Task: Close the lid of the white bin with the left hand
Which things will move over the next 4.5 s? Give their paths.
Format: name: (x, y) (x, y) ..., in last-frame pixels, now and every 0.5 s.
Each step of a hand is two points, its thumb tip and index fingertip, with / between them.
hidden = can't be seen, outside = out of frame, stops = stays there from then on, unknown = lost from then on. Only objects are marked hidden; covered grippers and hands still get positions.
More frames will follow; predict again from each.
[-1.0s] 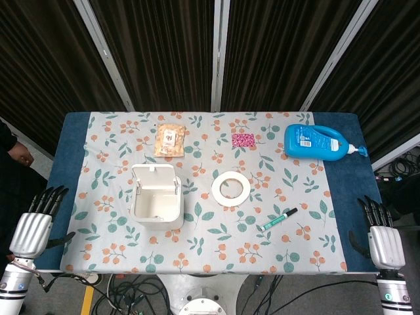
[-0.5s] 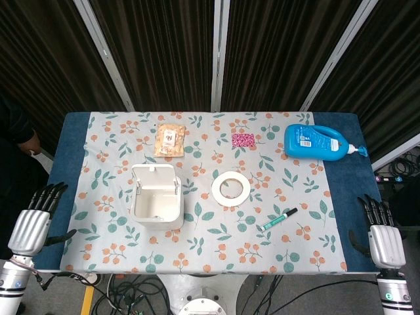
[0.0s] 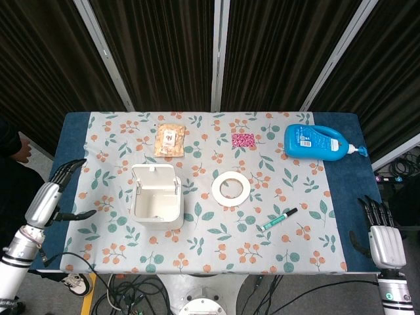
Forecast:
white bin lid: (156, 177) (156, 177) (155, 179) (155, 185) (155, 193) (156, 197) stops
left robot hand: (96, 211)/(86, 160) (129, 199)/(136, 154) (135, 212)/(146, 166) (138, 228)/(150, 183) (140, 240)/(154, 196) (139, 244)/(157, 202) (136, 243)/(156, 205) (136, 241)/(155, 206) (117, 230)/(128, 192) (92, 217)/(91, 175)

